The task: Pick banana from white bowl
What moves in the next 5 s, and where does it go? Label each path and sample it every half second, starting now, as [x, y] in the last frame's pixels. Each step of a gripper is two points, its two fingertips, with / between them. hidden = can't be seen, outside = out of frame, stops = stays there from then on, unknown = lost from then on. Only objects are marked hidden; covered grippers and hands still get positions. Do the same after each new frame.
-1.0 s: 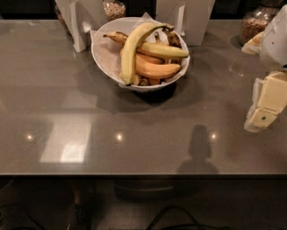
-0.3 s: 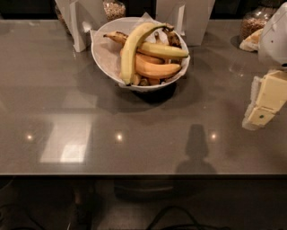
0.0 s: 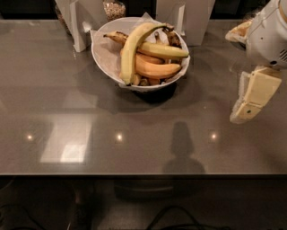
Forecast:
robot gripper with beige fingers: [234, 120]/[226, 38] [207, 96]/[194, 14] [183, 70]/[169, 0] [178, 65]/[162, 0] [173, 61]/[155, 0] [161, 51]/[136, 0] [147, 44]/[118, 0] [148, 49]/[112, 7] [149, 55]/[113, 17] [148, 57]/[115, 21] [145, 57]/[114, 23]

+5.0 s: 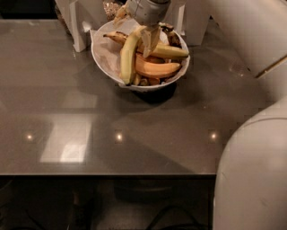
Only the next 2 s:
long curved yellow banana: [135, 46] [135, 46] [134, 47] [141, 46] [146, 41]
robot gripper with beige fingers: [145, 57]/[114, 23] [142, 54]/[120, 31] [139, 52]/[126, 38] [147, 49]/[133, 35] [153, 43]/[139, 27]

